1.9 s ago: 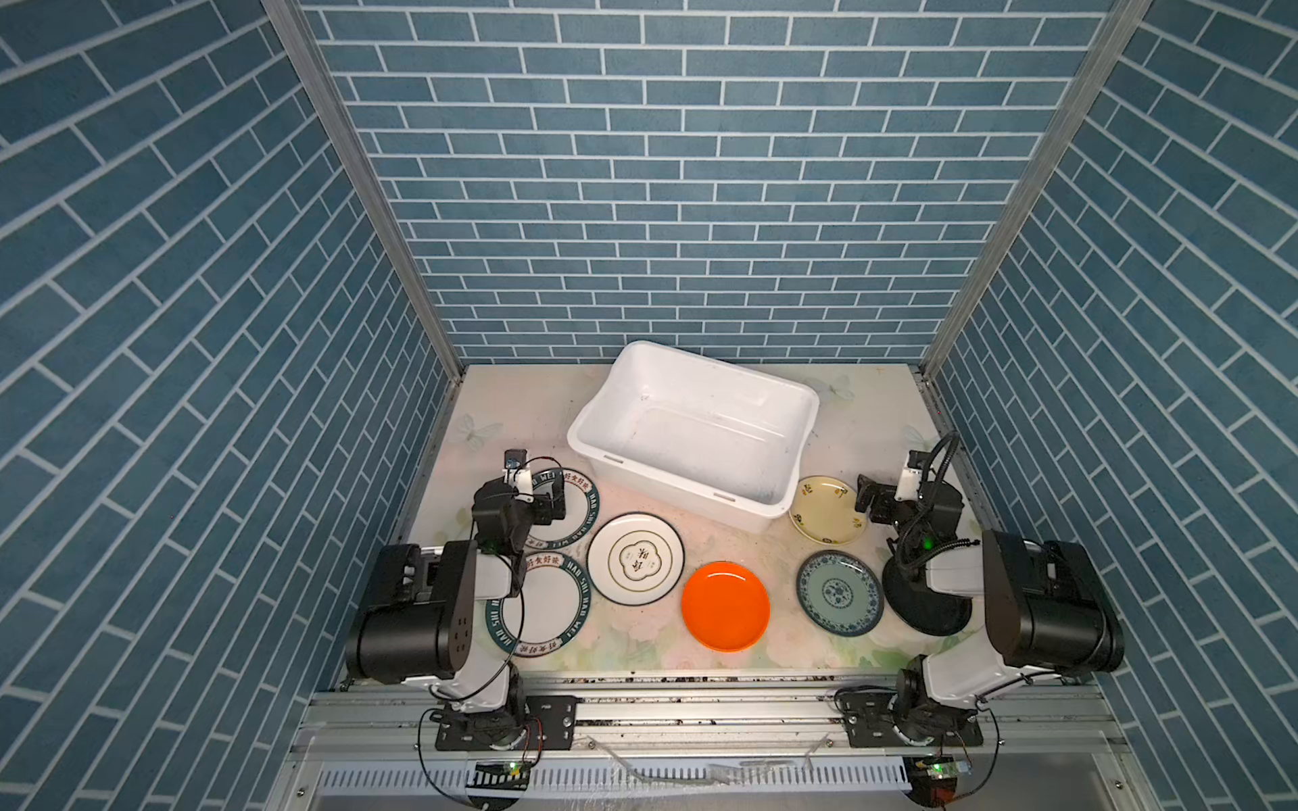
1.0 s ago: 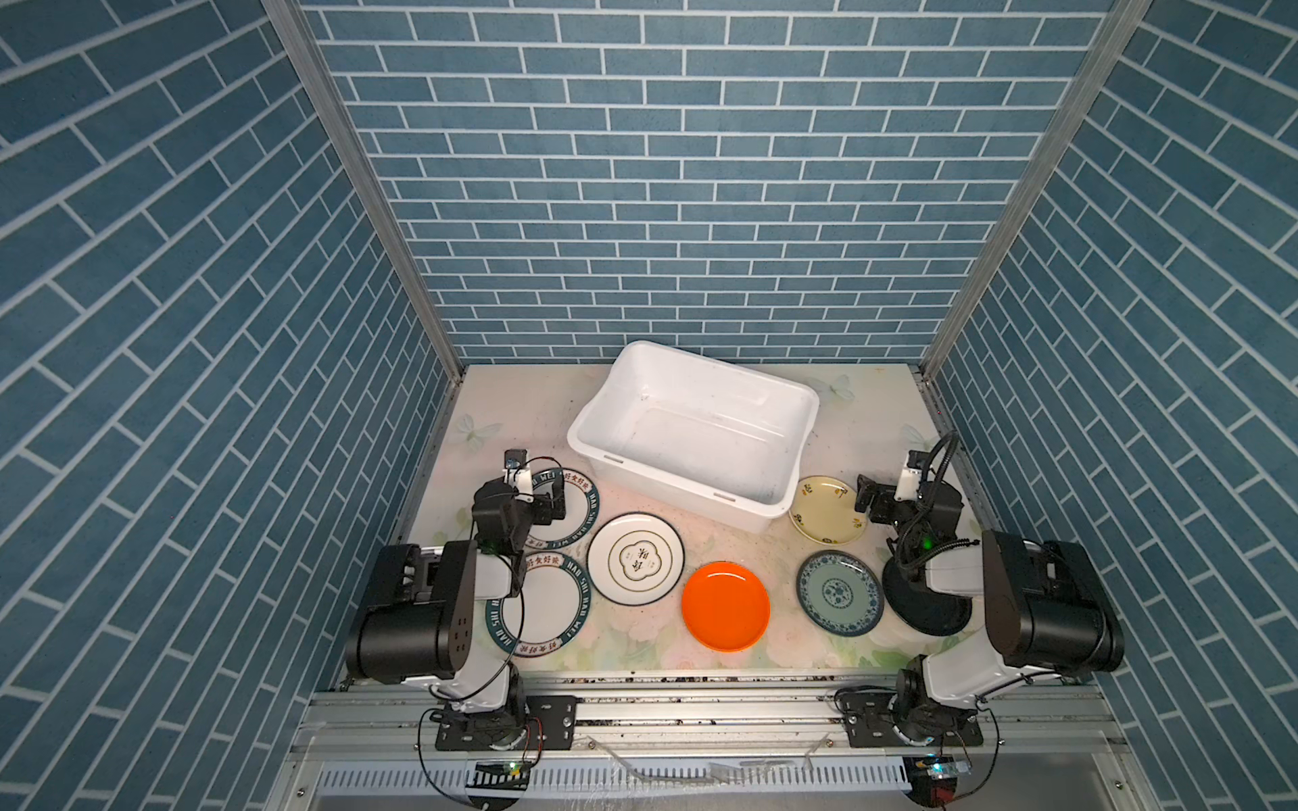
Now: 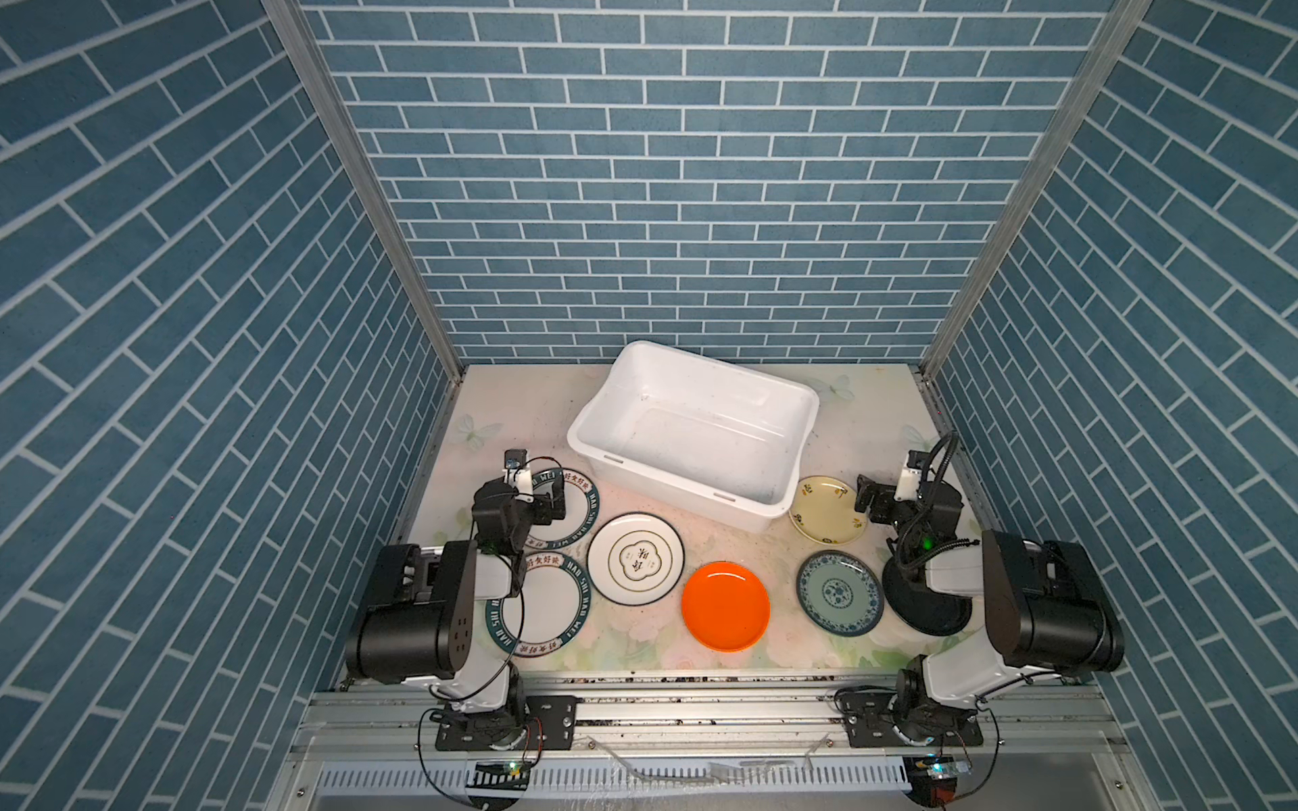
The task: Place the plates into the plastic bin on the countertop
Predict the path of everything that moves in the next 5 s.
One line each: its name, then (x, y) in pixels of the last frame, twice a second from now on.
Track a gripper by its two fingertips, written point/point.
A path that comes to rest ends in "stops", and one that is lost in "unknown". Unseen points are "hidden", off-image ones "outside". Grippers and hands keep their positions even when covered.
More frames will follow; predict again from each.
robot's left gripper: (512, 477)/(561, 479) (512, 477)/(561, 479) (512, 477)/(561, 479) (519, 475)/(567, 481) (521, 462)/(570, 470) (526, 470)/(573, 480) (510, 468)/(559, 472) (512, 472)/(560, 478) (509, 475)/(557, 479) (497, 459)/(548, 463) (498, 410)/(552, 419)
robot's right gripper: (860, 478)/(905, 484) (860, 478)/(905, 484) (860, 478)/(905, 484) (860, 478)/(905, 484) (869, 471)/(917, 479) (882, 463)/(932, 474) (890, 463)/(938, 482) (875, 471)/(911, 489) (858, 488)/(887, 507) (853, 504)/(878, 523) (851, 517)/(872, 533)

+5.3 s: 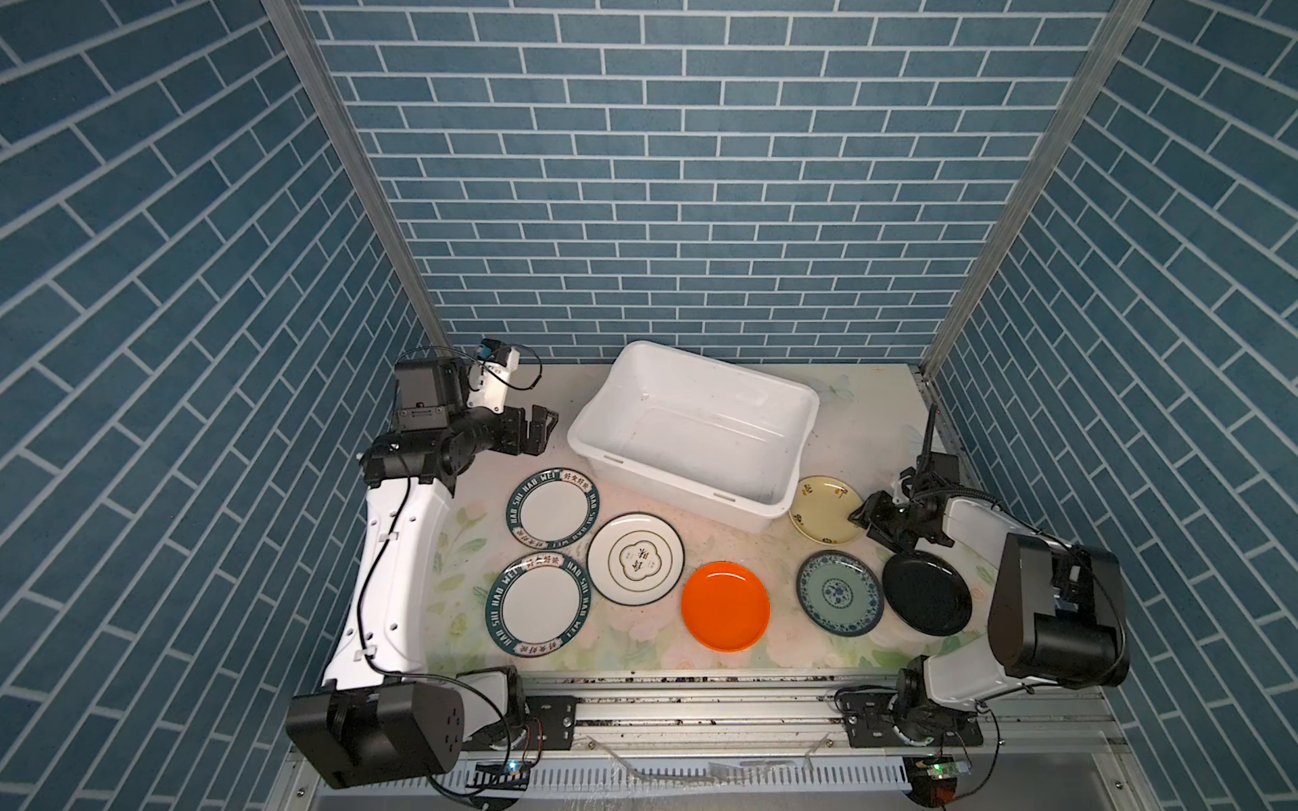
yellow plate: (827, 509) (827, 509) (829, 504) (835, 498) (853, 490) (879, 475) (893, 450) (852, 401) (724, 383) (667, 407) (652, 423)
robot's right gripper: (850, 518)/(867, 532) (853, 520)/(862, 528) (859, 521)/(863, 524) (861, 513)/(862, 514) (887, 507)/(889, 508) (918, 499)/(919, 500) (937, 471)/(938, 473) (895, 406)/(897, 407) (754, 380)/(756, 381) (693, 410)/(694, 411) (680, 419)/(681, 420)

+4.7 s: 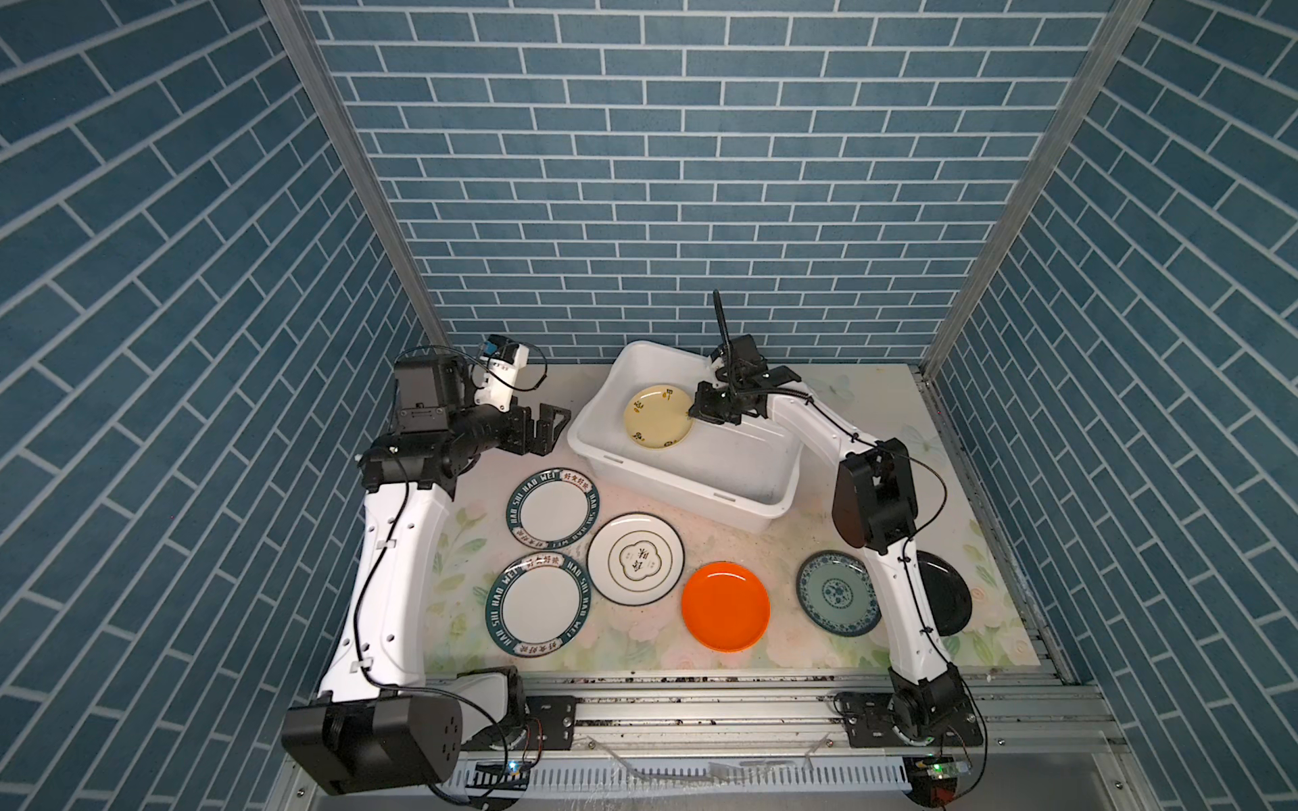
yellow plate: (659, 416) (647, 428) (645, 434) stops
robot's left gripper: (519, 401)/(569, 414) (521, 401)/(571, 414) (522, 401)/(572, 414) (522, 400)/(572, 413) (524, 400)/(573, 413) (524, 400)/(573, 413) (523, 401)/(573, 414) (518, 398)/(569, 413) (524, 396)/(574, 414) (555, 406)/(601, 427) (566, 407)/(610, 430)
robot's right gripper: (687, 412)/(689, 413) (676, 424)/(678, 425) (672, 432)/(674, 433) (669, 437)/(670, 437) (665, 434)/(672, 437) (669, 427)/(683, 432) (678, 410)/(695, 415) (700, 375)/(718, 378) (847, 440)/(874, 452) (917, 529)/(957, 565) (954, 560)/(989, 615)

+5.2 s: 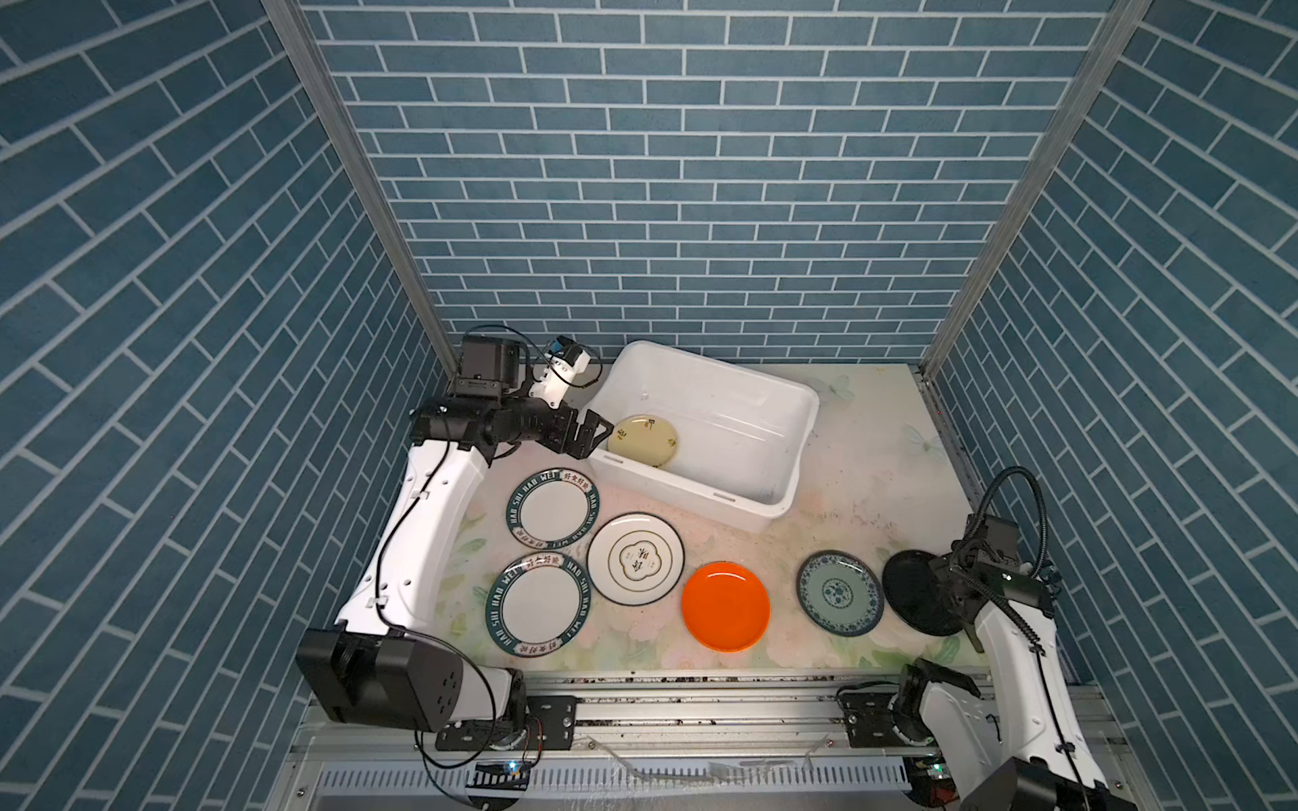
black plate: (927, 592) (923, 586) (919, 581) (910, 562) (904, 552) (902, 547) (900, 543) (894, 533) (891, 530) (897, 507) (906, 478)
robot's left gripper: (568, 407)/(611, 429) (571, 406)/(614, 427) (572, 405)/(615, 426) (574, 406)/(616, 427) (588, 409)/(629, 436) (590, 408)/(631, 436) (596, 410)/(635, 438) (598, 410)/(637, 438) (598, 411)/(637, 439) (596, 412)/(635, 440) (588, 401)/(629, 431)
robot's right gripper: (955, 575)/(987, 631) (937, 584)/(958, 640) (928, 573)/(947, 624) (911, 560)/(926, 602) (898, 559)/(911, 591) (903, 564)/(913, 590) (903, 564)/(909, 583) (902, 564)/(904, 571) (906, 562)/(906, 564) (912, 548)/(912, 550) (934, 513)/(935, 515)

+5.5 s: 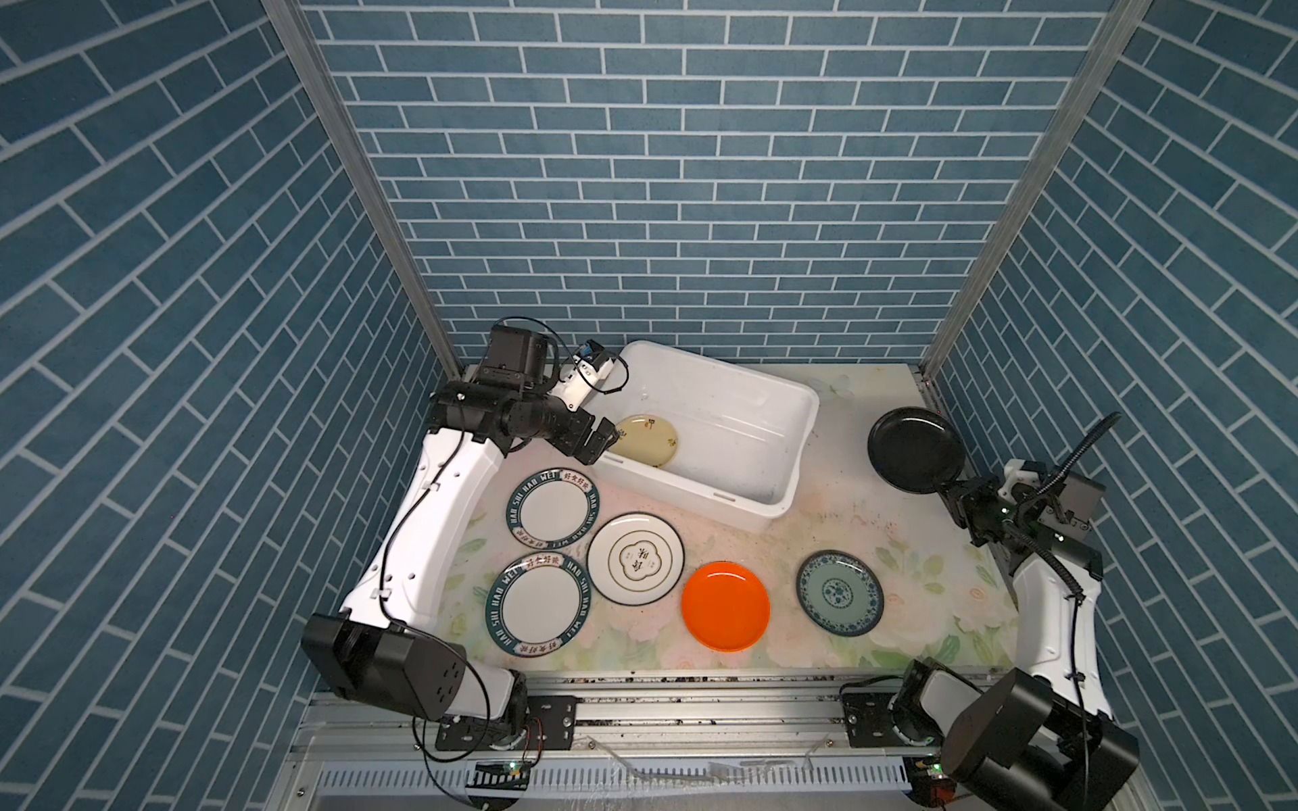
black plate: (915, 450) (860, 411) (799, 391) (735, 383) (688, 399) (663, 424) (655, 432) stops
robot's left gripper: (573, 406)/(616, 438) (567, 392)/(612, 424) (546, 375)/(595, 408) (536, 359)/(586, 394) (549, 353)/(597, 384) (548, 341)/(597, 371) stops
robot's right gripper: (936, 483)/(937, 484) (896, 434)/(896, 436) (819, 397)/(820, 398) (763, 393)/(764, 393) (718, 404)/(719, 405) (688, 428)/(690, 428) (683, 435)/(684, 435) stops

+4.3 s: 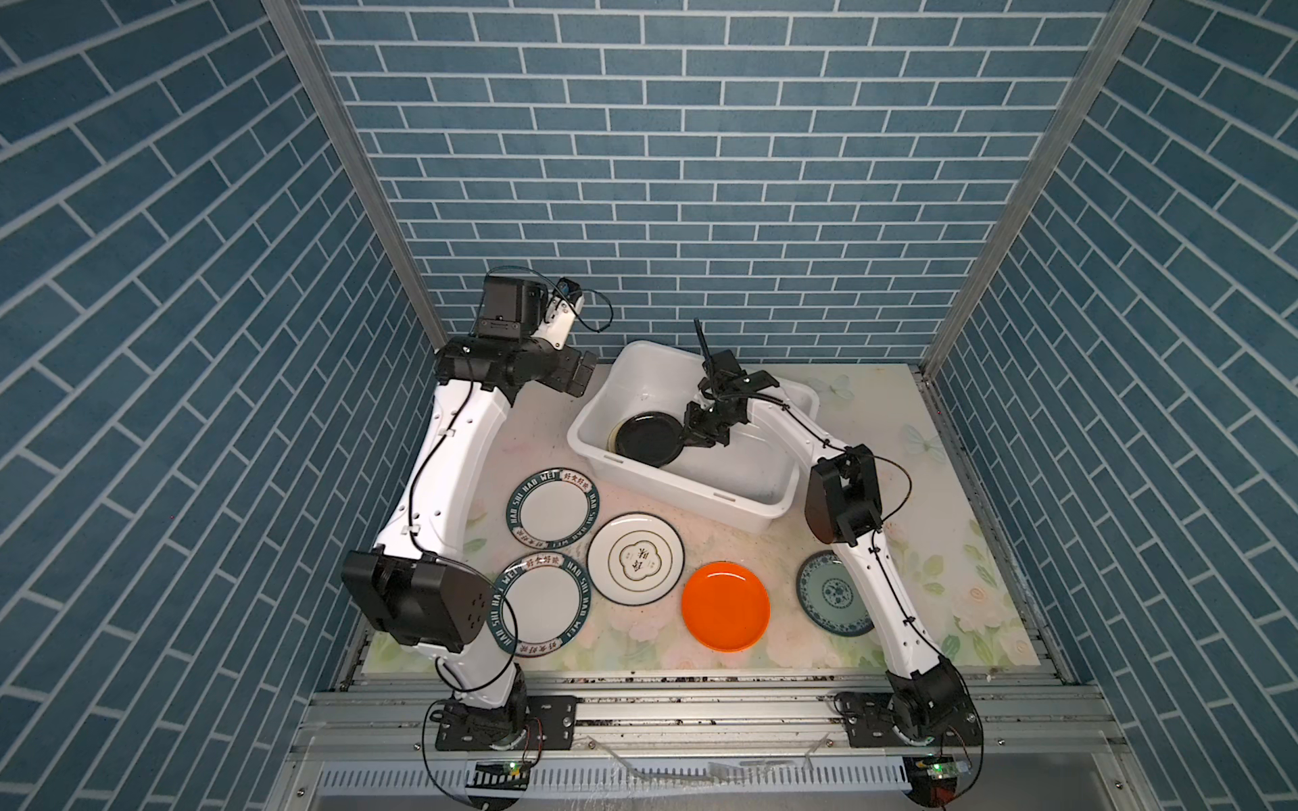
teal patterned plate: (840, 592) (840, 592) (840, 592) (840, 592) (840, 592) (840, 592) (840, 592) (840, 592) (840, 592) (834, 586) (815, 560)
robot's left gripper: (538, 343)/(590, 367) (540, 345)/(591, 369) (541, 344)/(592, 367) (541, 343)/(592, 367) (544, 336)/(594, 360) (565, 335)/(612, 361) (600, 345)/(643, 377) (605, 357)/(647, 388) (601, 365)/(643, 397) stops
robot's right gripper: (675, 441)/(680, 443) (675, 437)/(684, 441) (679, 439)/(682, 440) (677, 438)/(679, 439) (696, 400)/(706, 403) (785, 374)/(801, 378) (860, 512)/(878, 526) (871, 595)/(893, 617) (858, 626)/(877, 650) (847, 611)/(858, 630) (838, 586)/(843, 597)

